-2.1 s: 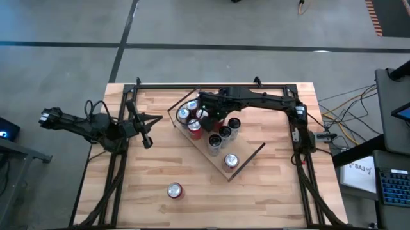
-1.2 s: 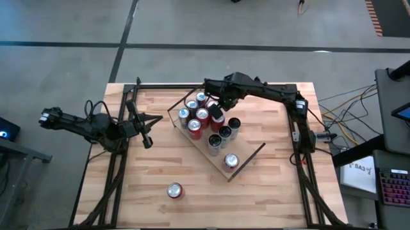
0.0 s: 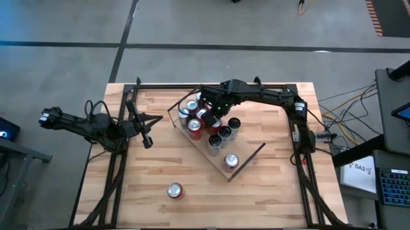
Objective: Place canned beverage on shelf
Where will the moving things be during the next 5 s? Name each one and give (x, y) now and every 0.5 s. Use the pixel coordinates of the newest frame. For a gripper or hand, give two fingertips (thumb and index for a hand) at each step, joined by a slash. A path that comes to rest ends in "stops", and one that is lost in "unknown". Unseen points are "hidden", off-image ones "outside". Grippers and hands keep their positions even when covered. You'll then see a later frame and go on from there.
red soda can: (214, 127) (213, 128) (213, 129) (211, 130) (211, 131) (211, 131) stops
robot's right gripper: (216, 115)/(216, 115) (215, 115)/(215, 115) (219, 116)/(219, 116) (218, 119)/(218, 119) (217, 118)/(217, 118) (216, 119)/(216, 119) (212, 121)/(212, 121) (216, 120)/(216, 120) (212, 124)/(212, 124) (209, 123)/(209, 123) (202, 128)/(202, 128)

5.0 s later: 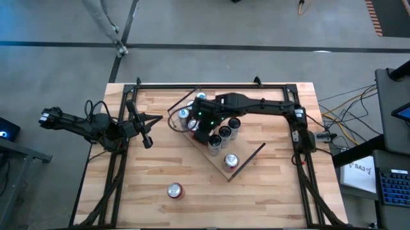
hand on the left: outside (99, 5)/(98, 9) (101, 19)/(100, 24) (111, 34)/(110, 40) (100, 32)/(101, 38) (88, 31)/(92, 36) outside outside outside outside outside
hand on the right: outside (92, 6)/(95, 9) (93, 20)/(97, 25) (101, 34)/(105, 39) (90, 32)/(95, 37) (80, 29)/(85, 34) (54, 37)/(59, 43) (29, 46)/(36, 52) outside outside outside
robot's right gripper: (202, 128)/(202, 128) (195, 134)/(195, 134) (194, 133)/(194, 133) (194, 130)/(194, 130) (209, 120)/(209, 120) (209, 123)/(209, 123) (205, 133)/(205, 133) stops

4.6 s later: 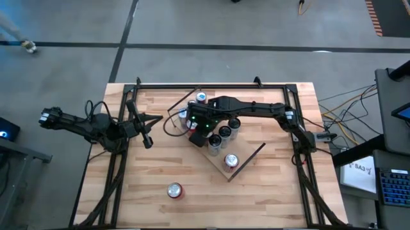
robot's left gripper: (163, 117)/(163, 117) (163, 117)/(163, 117) (163, 117)/(163, 117) (163, 117)/(163, 117) (163, 117)/(163, 117) (163, 117)/(163, 117) (164, 117)/(164, 117) (170, 129)/(170, 129) (168, 154)/(168, 154) (170, 169)/(170, 169) (175, 178)/(175, 178)
robot's right gripper: (200, 132)/(200, 132) (203, 132)/(203, 132) (202, 133)/(202, 132) (204, 133)/(204, 133) (201, 134)/(201, 134) (199, 132)/(199, 132) (200, 134)/(200, 134) (197, 146)/(197, 146) (191, 163)/(191, 163) (192, 177)/(192, 177) (187, 182)/(187, 182)

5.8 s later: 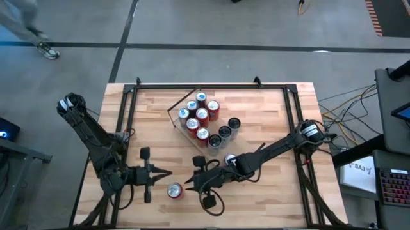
red soda can: (176, 191) (176, 191) (176, 191) (176, 191) (176, 191) (177, 190) (186, 176) (207, 135) (224, 108) (230, 103) (230, 105)
hand on the left: outside (17, 13)/(17, 19) (43, 18)/(43, 25) (106, 24)/(104, 30) (135, 25)/(132, 31) (163, 17)/(160, 22) (194, 21)/(191, 27) (213, 31)/(210, 37) (218, 27)/(214, 33) (237, 12)/(233, 17) outside
hand on the right: outside outside outside outside outside outside outside (262, 4)/(264, 8) (269, 12)/(271, 16) (295, 21)/(297, 27) (309, 26)/(311, 31)
robot's left gripper: (172, 173)/(172, 173) (170, 162)/(170, 162) (169, 159)/(169, 159) (169, 159)/(169, 159) (169, 159)/(169, 159) (169, 159)/(169, 159) (168, 157)/(168, 157) (171, 160)/(171, 160) (178, 151)/(178, 151) (178, 150)/(178, 150) (178, 140)/(178, 140)
robot's right gripper: (186, 188)/(185, 185) (181, 198)/(177, 179) (176, 199)/(173, 180) (175, 199)/(172, 180) (174, 198)/(172, 182) (175, 197)/(172, 183) (184, 189)/(181, 175) (206, 132)/(212, 117) (220, 106)/(227, 94) (228, 101)/(235, 91) (226, 104)/(233, 95)

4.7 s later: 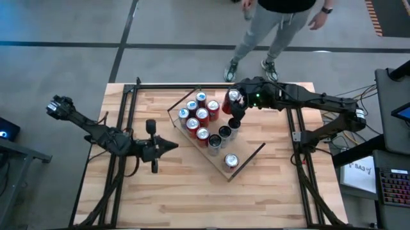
red soda can: (232, 102) (229, 107) (226, 110) (223, 113) (222, 115) (221, 117) (220, 119) (219, 120) (219, 120) (220, 121) (220, 123)
hand on the right: (309, 24)/(311, 29) (309, 27)/(311, 32) (322, 11)/(325, 15) (334, 2)/(337, 4) outside outside outside outside (270, 5)/(274, 8) outside outside
robot's left gripper: (178, 146)/(178, 146) (176, 138)/(176, 138) stops
robot's right gripper: (228, 100)/(235, 91) (226, 105)/(233, 97) (222, 108)/(230, 100) (218, 110)/(227, 102) (218, 112)/(226, 104) (217, 115)/(225, 107) (215, 118)/(223, 110) stops

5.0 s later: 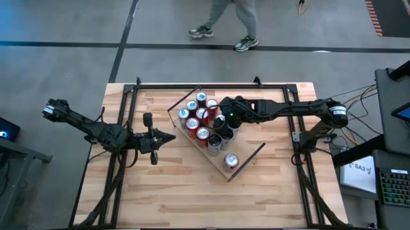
hand on the right: outside outside (152, 13)/(156, 18) (109, 20)/(113, 25) (94, 26)/(100, 28) (31, 47)/(37, 50) outside outside outside outside outside
robot's left gripper: (176, 137)/(176, 137) (176, 137)/(176, 137) (182, 145)/(182, 145) (181, 126)/(181, 126) (183, 112)/(183, 112) (183, 112)/(183, 112) (183, 117)/(183, 117) (181, 114)/(181, 114) stops
robot's right gripper: (214, 120)/(223, 110) (210, 112)/(217, 100) (210, 110)/(216, 97) (218, 107)/(225, 95) (224, 103)/(227, 99) (220, 111)/(220, 111) (218, 113)/(218, 112) (218, 113)/(218, 113) (217, 117)/(218, 116) stops

